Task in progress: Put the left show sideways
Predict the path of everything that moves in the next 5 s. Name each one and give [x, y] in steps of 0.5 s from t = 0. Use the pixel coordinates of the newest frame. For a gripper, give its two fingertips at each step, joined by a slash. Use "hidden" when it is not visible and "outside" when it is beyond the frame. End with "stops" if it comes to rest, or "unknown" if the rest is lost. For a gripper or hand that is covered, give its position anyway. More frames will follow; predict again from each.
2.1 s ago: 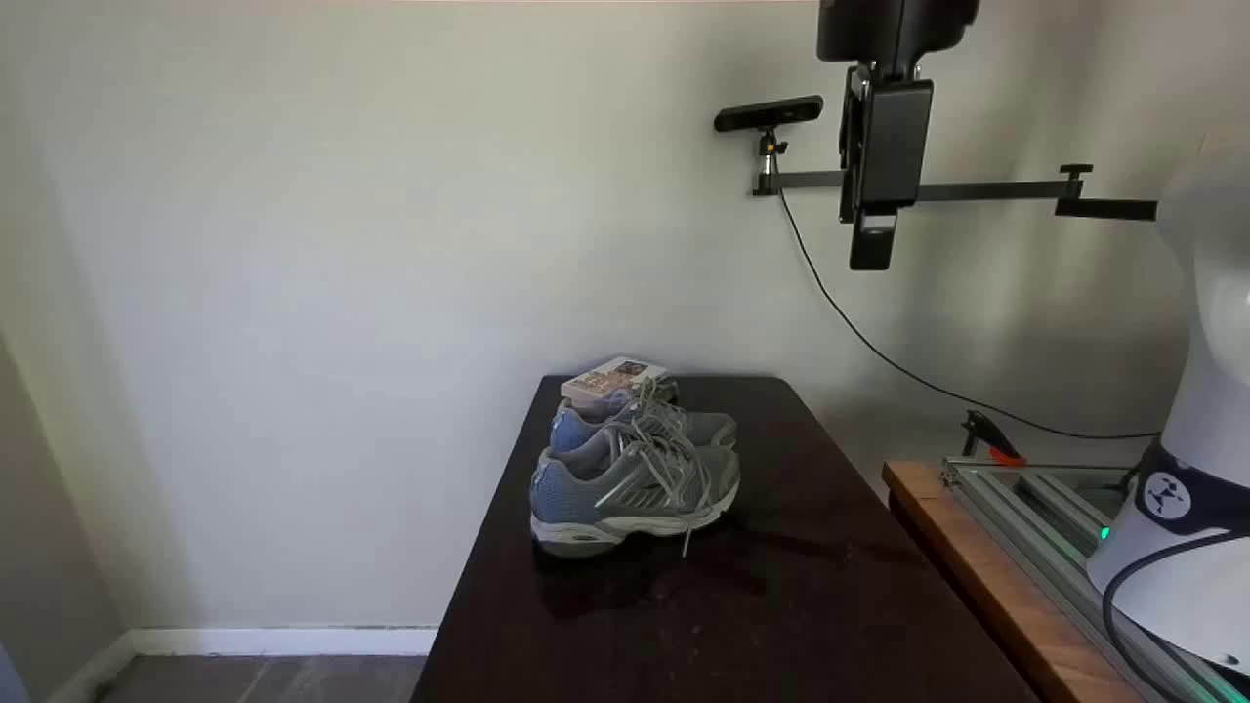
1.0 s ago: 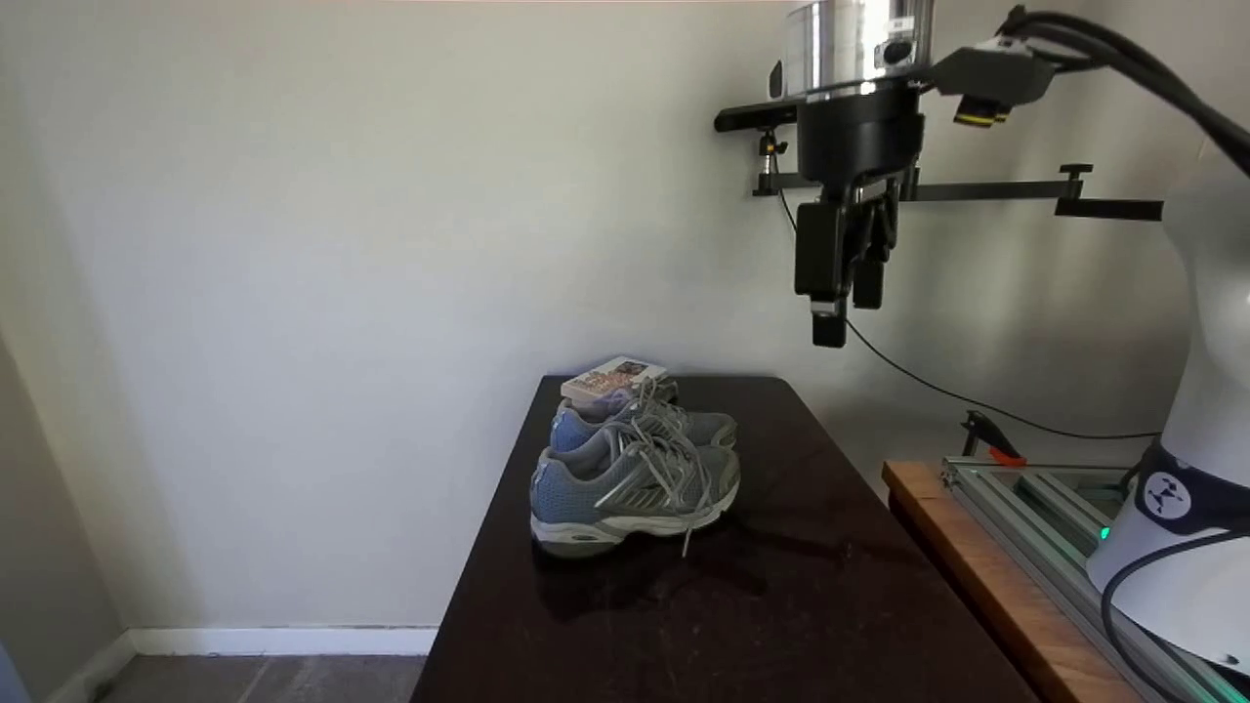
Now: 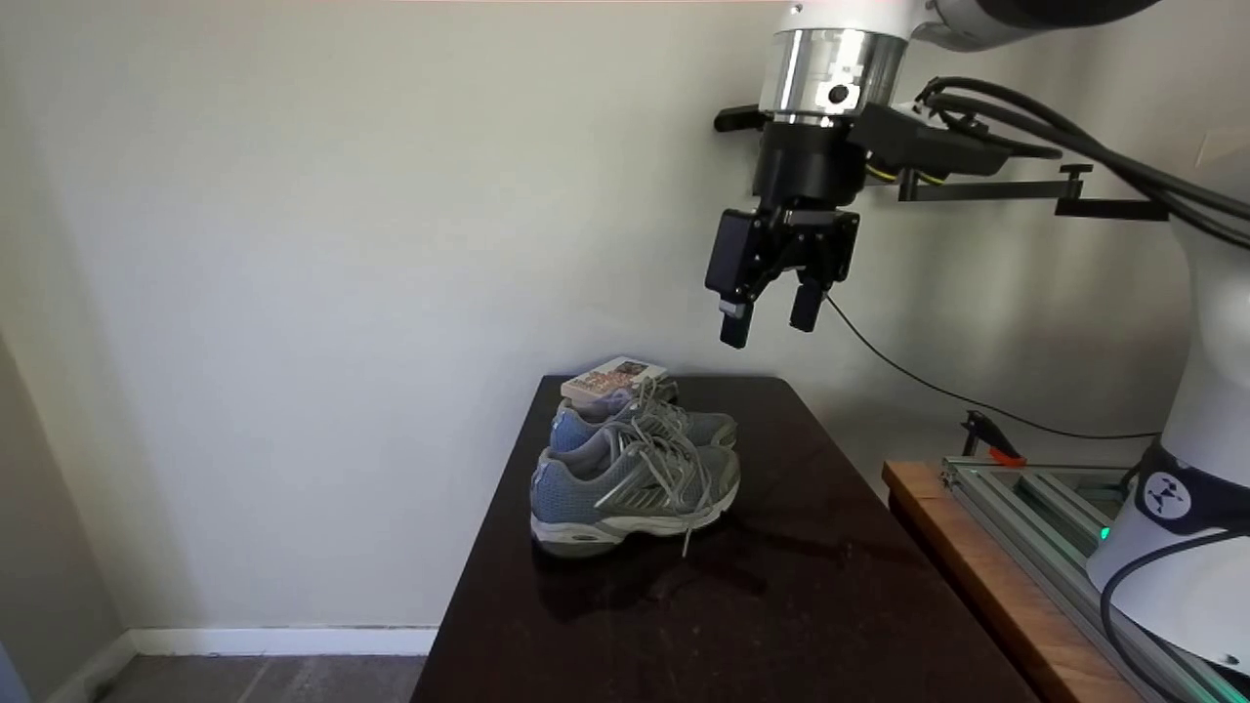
gripper: [796, 327]/[733, 341] [797, 324]/[725, 333] [810, 351]/[735, 363] [782, 356]/[710, 364] [735, 331]/[668, 342] [719, 333]/[653, 343] [719, 343]/[650, 353] [685, 350]/[626, 371] [684, 350]/[626, 372] [629, 346]/[584, 373] [604, 385]/[563, 409]

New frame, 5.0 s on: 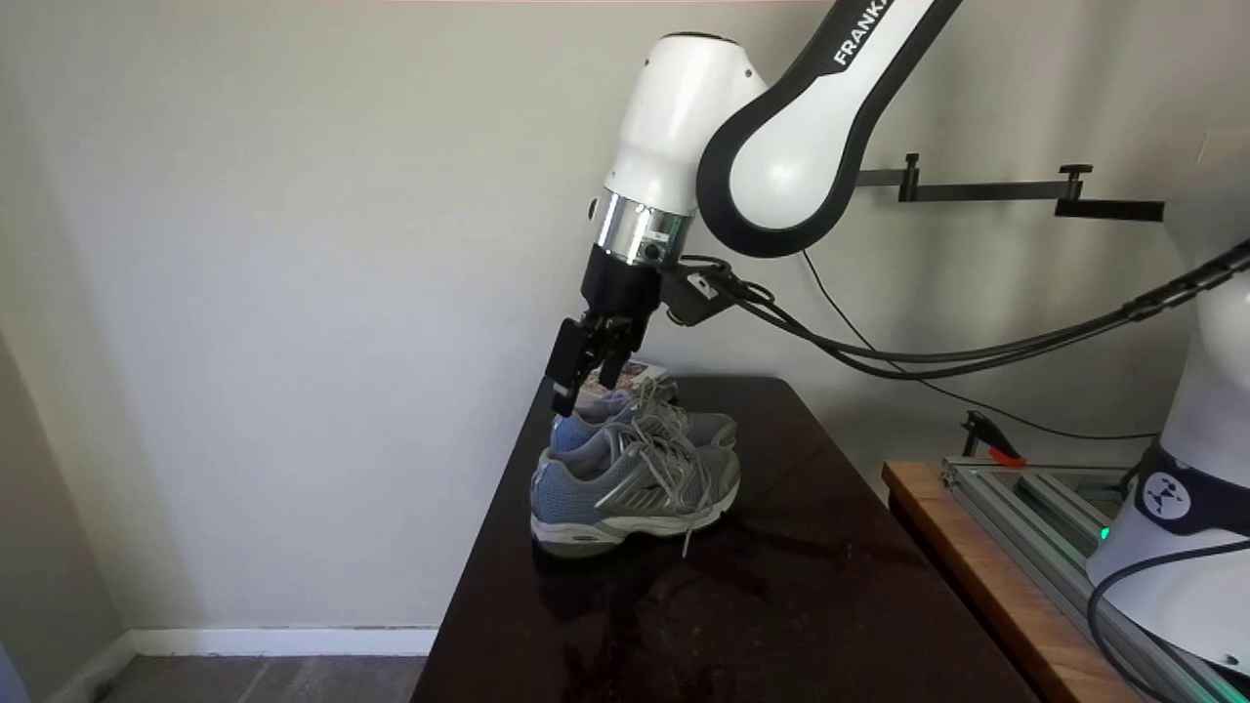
gray and blue sneaker: [633, 492] [633, 492] [633, 492] [633, 492] [633, 492] [633, 492] [633, 492] [632, 493] [626, 495] [620, 489] [607, 472]
gripper: [604, 385]/[563, 409] [601, 397]/[547, 406] [615, 412]/[557, 416] [622, 421]/[562, 426] [650, 425]/[587, 434] [657, 428]/[586, 433] [666, 436]/[593, 446] [662, 450]/[615, 462] [648, 450]/[630, 457] [645, 440]/[634, 446] [625, 411]/[614, 417]

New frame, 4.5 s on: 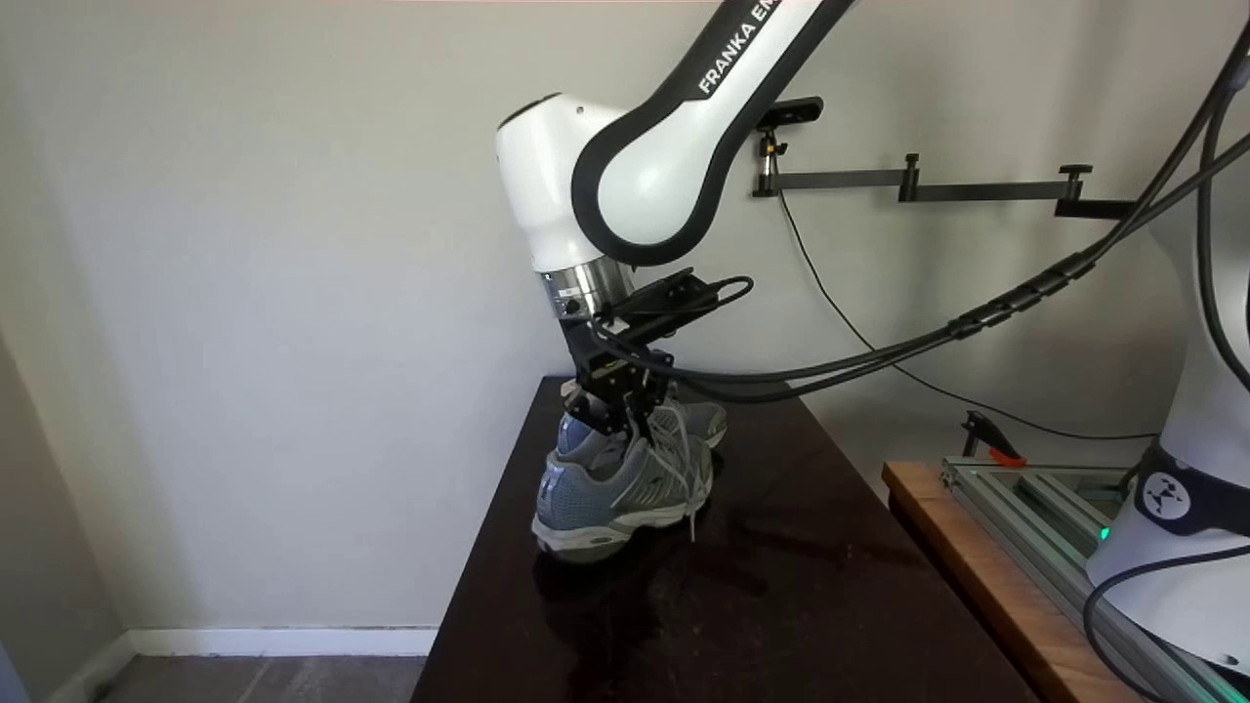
gray and blue sneaker: [621, 490] [608, 473] [596, 461] [597, 477] [595, 487] [593, 477] [593, 471] [598, 475] stops
gripper: [646, 441]/[635, 448] [626, 412]/[616, 418] [621, 411]/[610, 416] [625, 425]/[613, 430] [622, 434]/[611, 440] [616, 415]/[604, 420] [623, 417]/[611, 421] [647, 409]/[635, 413] [640, 427]/[627, 430] [633, 426]/[621, 429] [626, 431]/[614, 434]

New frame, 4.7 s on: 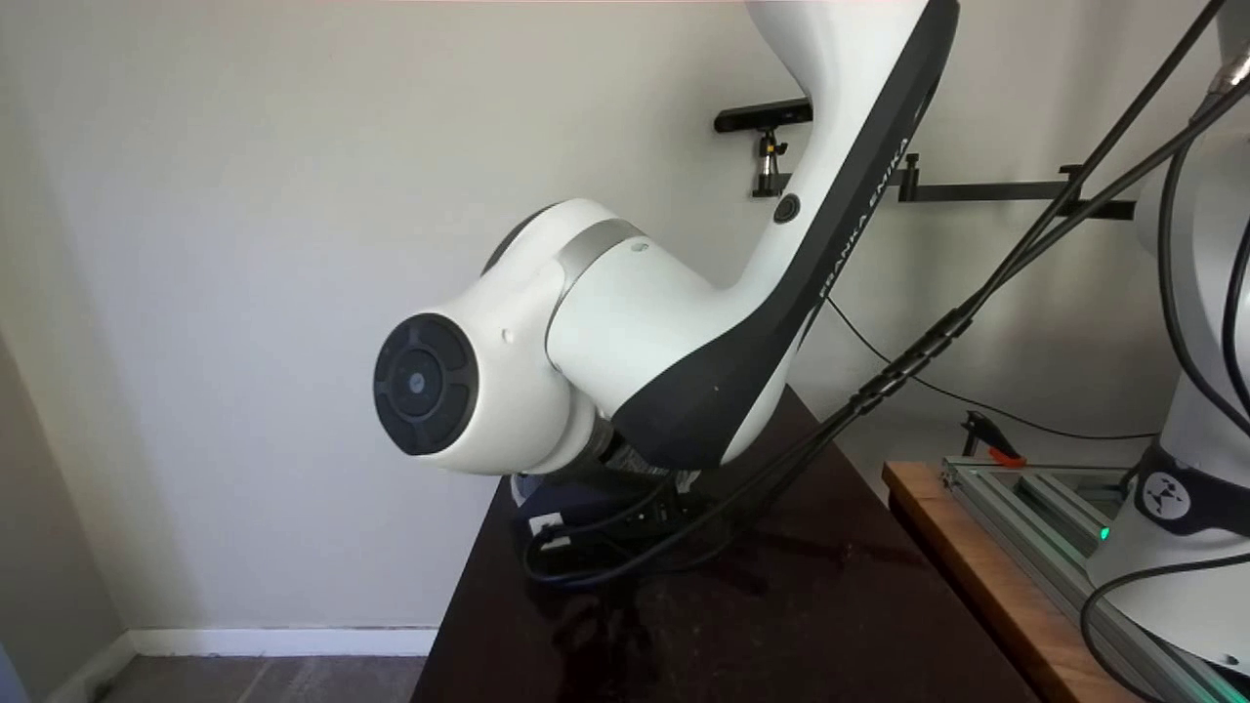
gray and blue sneaker: [602, 480] [599, 479] [596, 478] [594, 476] [594, 476] [594, 475] [594, 475] [593, 475] [585, 479] [578, 491] [578, 501]
gripper: [632, 429]/[620, 432] [620, 433]/[608, 436] [617, 435]/[601, 441] [627, 441]/[572, 462] [628, 442]/[555, 473] [621, 441]/[550, 477] [613, 439]/[543, 479] [609, 438]/[541, 482] [600, 441]/[532, 485] [596, 456]/[527, 501] [600, 472]/[531, 522]

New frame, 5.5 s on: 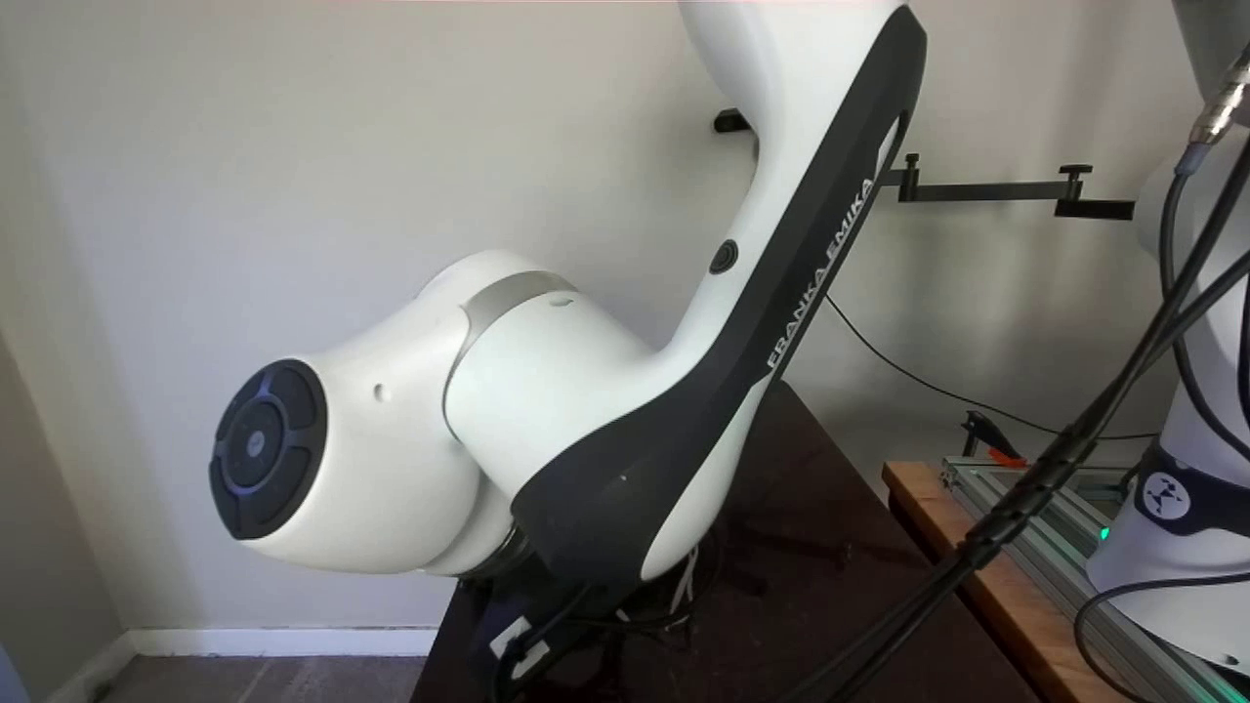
gripper: [614, 498]/[545, 554] [611, 498]/[543, 555] [596, 480]/[523, 532] [568, 467]/[486, 516] [558, 419]/[480, 466] [592, 391]/[520, 429] [626, 368]/[559, 397] [641, 349]/[586, 382] [646, 336]/[597, 370] [650, 327]/[606, 360] [661, 323]/[619, 352]

